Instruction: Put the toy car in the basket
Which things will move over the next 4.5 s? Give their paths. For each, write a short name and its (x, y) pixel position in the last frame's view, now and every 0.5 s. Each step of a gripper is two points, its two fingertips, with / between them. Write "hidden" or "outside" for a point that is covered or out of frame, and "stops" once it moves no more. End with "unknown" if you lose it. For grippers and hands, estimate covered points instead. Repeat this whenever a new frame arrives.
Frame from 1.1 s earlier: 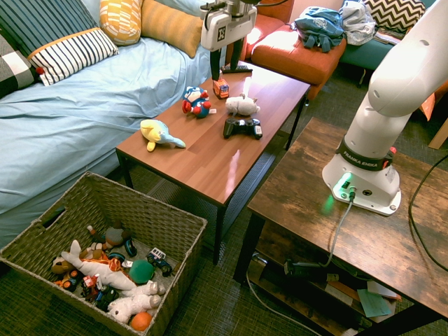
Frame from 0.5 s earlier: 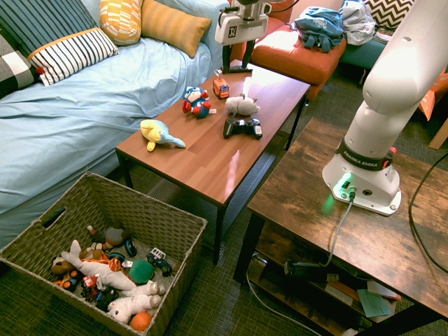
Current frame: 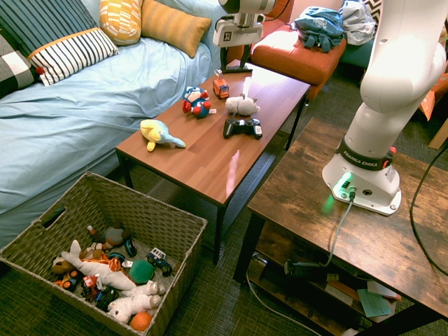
orange toy truck: (221, 87) (221, 87) (221, 87) (214, 78) (202, 64) (173, 66) (123, 182) (114, 211) (145, 278) (166, 282)
robot gripper: (223, 73)/(242, 69) (217, 84)/(234, 80) (216, 87)/(230, 84) (209, 80)/(220, 77) (198, 66)/(208, 61) (169, 70)/(180, 60) (115, 192)/(130, 173) (90, 185)/(106, 164) (79, 156)/(104, 135) (88, 106)/(121, 92)

